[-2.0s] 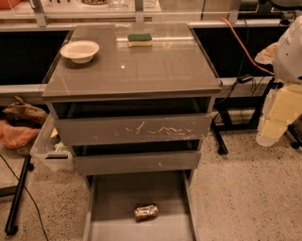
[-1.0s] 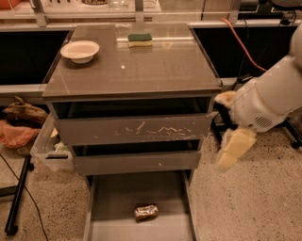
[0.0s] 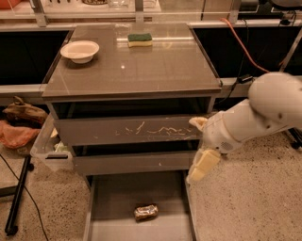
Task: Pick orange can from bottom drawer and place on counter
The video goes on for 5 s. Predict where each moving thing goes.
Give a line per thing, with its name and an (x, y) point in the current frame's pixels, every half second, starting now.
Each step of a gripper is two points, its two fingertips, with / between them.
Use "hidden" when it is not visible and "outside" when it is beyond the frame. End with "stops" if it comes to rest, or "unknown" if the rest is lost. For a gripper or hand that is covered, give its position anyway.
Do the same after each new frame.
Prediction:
robot gripper: (190, 182)/(190, 121) (170, 191)/(178, 139) (163, 193)/(173, 145) (157, 198)/(168, 152) (145, 208)/(159, 165) (143, 209)/(157, 167) (135, 209)/(152, 171) (133, 211)/(149, 174) (133, 215)/(149, 177) (134, 225)/(150, 190) (132, 225)/(149, 191)

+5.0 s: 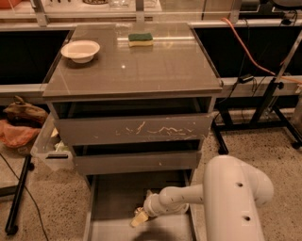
robot gripper: (132, 225)/(149, 191) (133, 224)/(148, 190) (134, 224)/(148, 189) (134, 224)/(147, 188) (135, 225)/(147, 190) (136, 225)/(147, 191) (137, 228)/(149, 193) (138, 229)/(150, 193) (140, 229)/(151, 194) (138, 223)/(148, 198) (139, 217)/(145, 203)

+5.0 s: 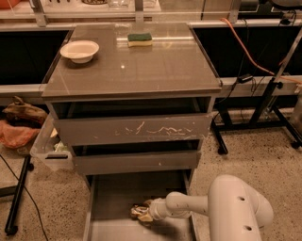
orange can: (142, 211) (141, 211) (140, 205) (139, 199) (137, 197) (135, 189) (135, 185) (131, 178) (121, 164) (121, 161) (118, 155)
robot gripper: (139, 217)/(145, 203) (138, 217)/(144, 203) (136, 212)/(143, 197) (135, 206)/(142, 192) (134, 204)/(140, 189) (132, 197)/(138, 181) (132, 192)/(137, 177) (128, 185)/(134, 169) (118, 173)/(124, 154) (118, 170)/(123, 151) (114, 164)/(119, 145)

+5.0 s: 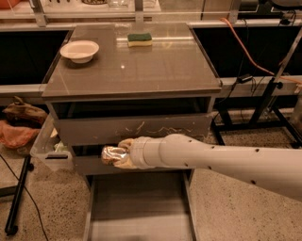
orange can: (118, 155) (101, 137) (89, 124) (93, 94) (99, 68) (121, 61) (143, 64) (145, 68) stops
robot gripper: (114, 164)/(119, 145) (99, 146)/(102, 125) (88, 134)/(90, 110) (94, 105)/(95, 78) (100, 80)/(101, 51) (121, 72)/(122, 46) (141, 73)/(145, 52) (141, 75)/(147, 58) (141, 75)/(147, 58) (141, 76)/(146, 58) (140, 81)/(147, 58)

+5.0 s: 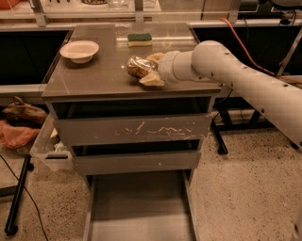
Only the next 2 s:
robot gripper: (140, 81)/(147, 58) (139, 85)/(156, 44) (139, 86)/(159, 40) (142, 85)/(165, 32) (150, 82)/(186, 12)

